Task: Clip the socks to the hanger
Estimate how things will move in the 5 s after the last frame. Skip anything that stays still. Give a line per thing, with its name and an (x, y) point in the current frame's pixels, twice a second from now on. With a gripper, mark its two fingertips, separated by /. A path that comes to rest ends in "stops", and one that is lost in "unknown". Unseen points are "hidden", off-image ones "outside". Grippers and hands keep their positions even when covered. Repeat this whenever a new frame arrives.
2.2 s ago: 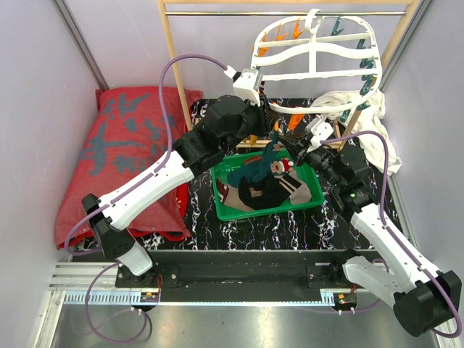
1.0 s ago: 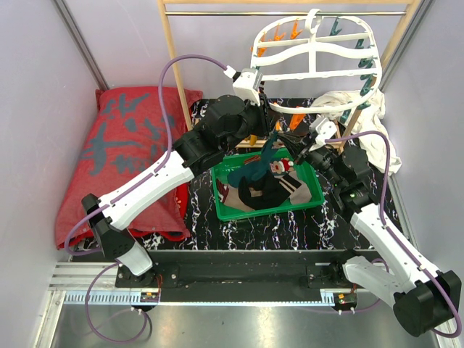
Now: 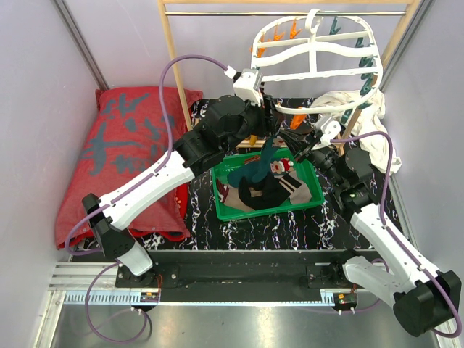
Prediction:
teal sock: (265, 157) (267, 156) (267, 156) (273, 158) (280, 158) (283, 158) (281, 158) (269, 155) (247, 150) (253, 152) (251, 152)
mustard yellow socks: (256, 117) (257, 115) (262, 113) (266, 116) (263, 119) (266, 118) (261, 120) (261, 116) (255, 107) stops
robot's left gripper: (269, 112)/(284, 115) (264, 109)/(280, 112) (261, 107)/(277, 110) (261, 107)/(278, 109) (266, 114)/(286, 118) (270, 120)/(292, 125) (270, 120)/(292, 125) (268, 116)/(289, 121) (264, 118)/(281, 122) (269, 124)/(279, 126) (275, 119)/(275, 119)
robot's right gripper: (280, 129)/(280, 129) (280, 136)/(291, 127) (284, 139)/(296, 131) (283, 128)/(296, 121) (303, 132)/(320, 128) (317, 128)/(334, 126) (307, 122)/(315, 119) (291, 126)/(296, 123) (276, 127)/(281, 125) (274, 127)/(279, 125) (272, 135)/(285, 130)

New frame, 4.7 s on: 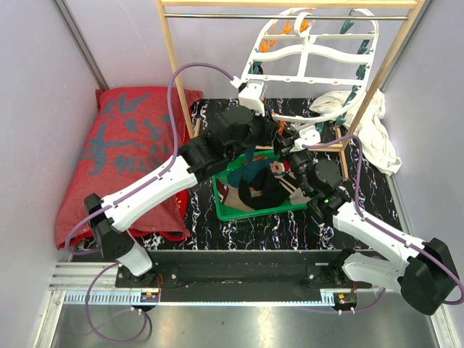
robot's left gripper: (273, 123)/(277, 123) (276, 118)/(276, 118) (279, 120)/(279, 120) (279, 122)/(279, 122) (282, 123)/(282, 123) (282, 122)/(282, 122) (271, 122)/(281, 122) (262, 127)/(281, 131) (270, 121)/(286, 123) (277, 119)/(283, 120) (275, 117)/(281, 119)
robot's right gripper: (273, 128)/(278, 126) (271, 138)/(285, 132) (269, 137)/(282, 131) (276, 135)/(289, 128) (277, 133)/(287, 128) (282, 127)/(286, 125) (279, 127)/(282, 125) (277, 127)/(280, 125) (276, 127)/(278, 125) (274, 127)/(277, 126) (272, 141)/(287, 133)

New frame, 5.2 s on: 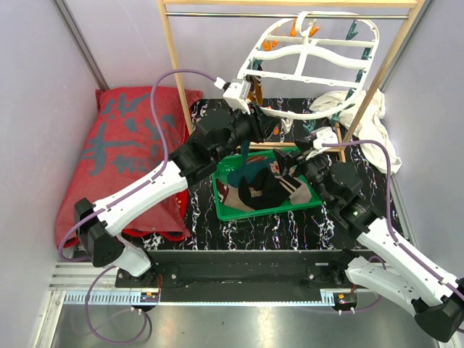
white clip hanger: (309, 65) (311, 64) (313, 64) (313, 65) (312, 65) (312, 65) (312, 65) (321, 66) (316, 67) stops
teal reindeer sock: (260, 171) (260, 171) (260, 171) (260, 171) (260, 171) (262, 167) (268, 169) (285, 162) (283, 175) stops
mustard yellow socks: (254, 102) (254, 103) (257, 102) (258, 102) (258, 102) (258, 102) (259, 102) (264, 102) (258, 102) (263, 102) (268, 101)
robot's right gripper: (275, 148)/(295, 140) (280, 178)/(300, 177) (278, 179)/(295, 181) (282, 163)/(293, 167) (282, 167)/(284, 168) (288, 158)/(288, 158) (291, 163)/(291, 163) (296, 158)/(296, 158) (291, 184)/(291, 184) (296, 164)/(296, 164) (280, 177)/(280, 177)

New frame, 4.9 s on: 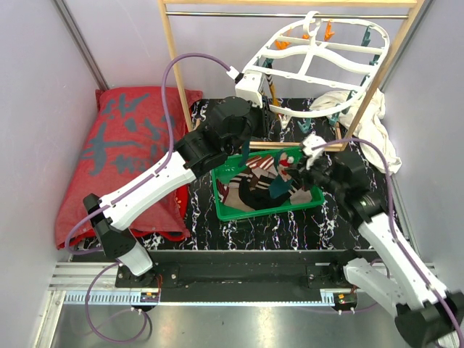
teal reindeer sock: (283, 175) (280, 185) (277, 193) (276, 196) (276, 197) (276, 198) (277, 189) (281, 176) (278, 165) (274, 158) (275, 160)
mustard yellow socks: (269, 102) (267, 101) (264, 100) (262, 100) (263, 100) (263, 100) (261, 101) (261, 102) (260, 102) stops
robot's right gripper: (286, 169)/(286, 169) (267, 198)/(268, 197) (280, 191)/(285, 189) (270, 186)/(278, 185) (264, 193)/(272, 194) (268, 198)/(268, 198) (276, 183)/(276, 183) (284, 157)/(284, 157) (282, 141)/(282, 141) stops

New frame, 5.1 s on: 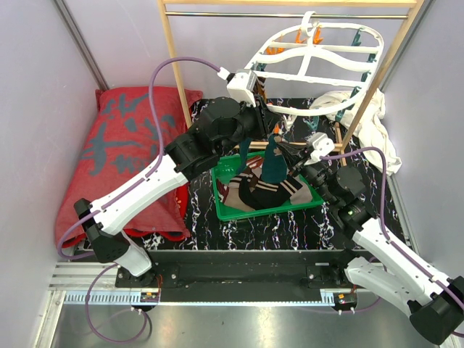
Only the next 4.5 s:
teal sock: (244, 150) (246, 150) (246, 150) (248, 151) (248, 151) (246, 151) (251, 148) (252, 147) (250, 146) (259, 150)
teal reindeer sock: (275, 160) (276, 160) (276, 157) (276, 156) (275, 155) (275, 155) (271, 147) (270, 148) (270, 149) (279, 151)
mustard yellow socks: (258, 104) (257, 104) (257, 104) (258, 104) (258, 104) (257, 104) (263, 94) (254, 106) (256, 102) (257, 110)
robot's left gripper: (274, 115)/(279, 116) (275, 116)/(280, 117) (275, 116)/(281, 117) (278, 117)/(283, 118) (277, 116)/(282, 117) (273, 116)/(287, 119) (250, 115)/(276, 121) (176, 143)/(204, 144) (133, 174)/(161, 171) (142, 171)/(171, 171)
robot's right gripper: (279, 142)/(279, 142) (280, 141)/(280, 141) (280, 137)/(280, 137) (279, 135)/(279, 135) (280, 133)/(280, 133) (280, 132)/(280, 132) (278, 139)/(296, 127) (309, 158)/(338, 148) (350, 175)/(382, 176) (351, 179)/(383, 182)

